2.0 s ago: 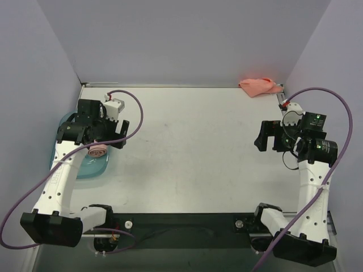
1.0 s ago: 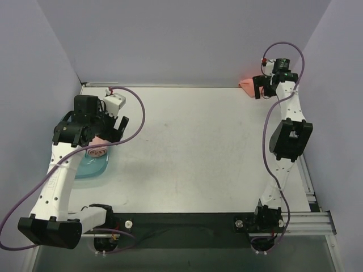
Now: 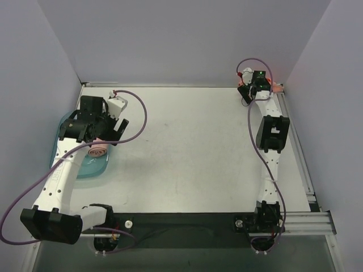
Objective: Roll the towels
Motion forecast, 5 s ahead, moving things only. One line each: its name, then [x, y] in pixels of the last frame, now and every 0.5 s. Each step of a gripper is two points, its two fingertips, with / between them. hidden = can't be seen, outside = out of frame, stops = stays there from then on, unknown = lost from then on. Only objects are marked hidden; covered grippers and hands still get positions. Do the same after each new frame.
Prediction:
salmon towel with panda patch: [260, 87] [260, 87] [244, 100] [216, 122] [210, 165] [210, 166] [210, 166] [207, 164] [187, 149] [169, 151] [169, 151]
robot's left gripper: [99, 127]/[118, 137] [100, 128]/[118, 137] [106, 127]/[125, 134] [116, 130]/[133, 138] [132, 140]/[145, 153] [164, 150]/[171, 161] [178, 150]/[185, 159] [186, 151]/[186, 151] [177, 118]/[177, 118] [150, 132]/[150, 132] [145, 136]/[145, 136]
robot's right gripper: [249, 99]/[264, 89] [255, 95]/[256, 94] [250, 89]/[252, 88] [222, 111]/[224, 110] [220, 152]/[232, 147] [232, 163]/[243, 162] [229, 154]/[238, 157] [231, 148]/[231, 148] [241, 118]/[249, 119] [215, 161]/[225, 160] [200, 153]/[208, 154]

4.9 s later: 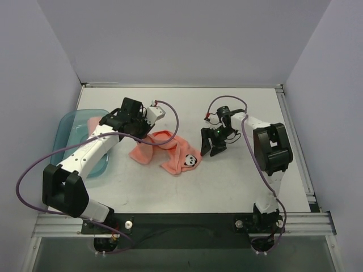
salmon towel with panda patch: [169, 151] [172, 151] [182, 153] [181, 175] [180, 179] [180, 177] [177, 174] [175, 172] [185, 152] [196, 139] [192, 166]
robot's left gripper: [146, 136]/[146, 136] [141, 135]/[141, 135] [150, 155]/[150, 155] [144, 175]/[145, 189] [144, 151]/[148, 159] [145, 159]/[145, 159] [137, 152]/[137, 152] [136, 153]/[136, 153] [138, 131]/[138, 131] [130, 124]/[130, 124] [127, 137]/[127, 137]
robot's right gripper: [201, 155]/[210, 155] [204, 151]/[204, 151] [230, 134]/[231, 134] [231, 157]/[232, 157] [232, 157]/[233, 157] [231, 155]/[232, 154] [232, 153]/[241, 151] [231, 152]/[233, 152] [242, 135]/[243, 135] [254, 134]/[255, 133] [257, 148]/[258, 147]

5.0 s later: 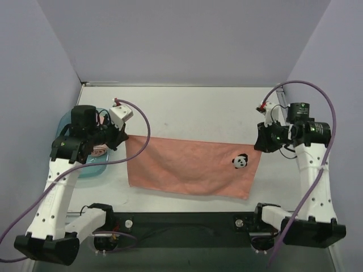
salmon towel with panda patch: [192, 167] [193, 159] [193, 151] [192, 151] [192, 151] [192, 151] [191, 153] [190, 154] stops
robot's left gripper: [128, 137]/[128, 137] [140, 139]/[140, 139] [141, 130]/[144, 132] [139, 136]/[139, 136] [144, 167]/[144, 167] [146, 170]/[146, 170] [143, 173]/[143, 173] [140, 173]/[140, 173] [136, 166]/[141, 170] [137, 127]/[143, 130] [138, 129]/[143, 131]
robot's right gripper: [255, 147]/[257, 147] [240, 132]/[241, 132] [237, 129]/[245, 127] [242, 139]/[247, 138] [237, 159]/[239, 159] [238, 167]/[240, 167] [241, 171]/[243, 171] [244, 178]/[246, 177] [238, 170]/[246, 167] [239, 132]/[253, 130] [236, 135]/[245, 134]

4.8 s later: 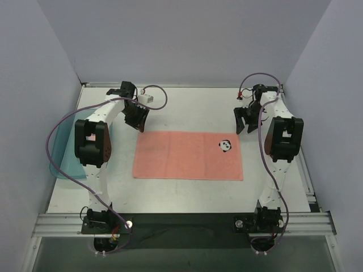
robot's left gripper: [138, 129]/[143, 131] [138, 131]/[141, 133] [139, 130]/[143, 133] [140, 131]/[143, 132] [142, 131]/[142, 131] [142, 125]/[142, 125] [136, 136]/[136, 136] [135, 152]/[135, 152] [136, 156]/[136, 156] [136, 149]/[136, 149] [136, 158]/[136, 158]
robot's right gripper: [237, 133]/[247, 132] [234, 136]/[242, 135] [235, 136]/[241, 135] [235, 136]/[236, 136] [235, 134]/[236, 134] [239, 126]/[240, 126] [243, 136]/[244, 136] [243, 149]/[244, 149] [242, 155]/[243, 155] [243, 154]/[244, 153] [245, 152]/[246, 152]

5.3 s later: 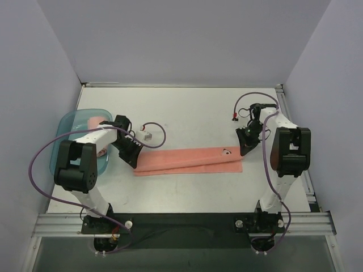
robot's left gripper: [135, 167]/[135, 167] [136, 153]/[136, 153] [135, 137]/[135, 137] [133, 156]/[133, 156] [135, 165]/[135, 165] [134, 158]/[134, 158] [134, 163]/[134, 163] [131, 163]/[134, 167] [137, 168]/[139, 169] [140, 166]/[145, 170] [140, 157]/[148, 163]
robot's right gripper: [242, 155]/[243, 155] [242, 150]/[243, 150] [243, 144]/[244, 144] [243, 151]/[244, 150] [240, 158]/[241, 158] [242, 156]/[243, 155] [242, 160]/[243, 160] [241, 166]/[248, 163] [234, 168]/[237, 167] [241, 155]/[247, 155] [241, 150]/[249, 151]

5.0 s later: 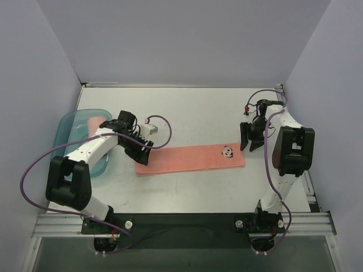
salmon towel with panda patch: [191, 159] [191, 159] [196, 158] [207, 154] [196, 156] [192, 155] [190, 156] [188, 157] [186, 158] [184, 159] [183, 159]
robot's left gripper: [140, 158]/[148, 164] [138, 157]/[146, 163] [136, 155]/[145, 162] [133, 153]/[145, 161] [138, 162]/[145, 164] [152, 162]/[153, 162] [157, 163]/[158, 163] [157, 163]/[158, 162] [156, 164]/[158, 164] stops
robot's right gripper: [241, 150]/[250, 150] [237, 156]/[243, 156] [248, 156]/[249, 156] [249, 142]/[250, 142] [214, 146]/[216, 146] [198, 148]/[199, 148] [189, 151]/[190, 151] [185, 151]/[186, 151] [181, 153]/[182, 153] [178, 155]/[179, 154] [176, 157]/[177, 157]

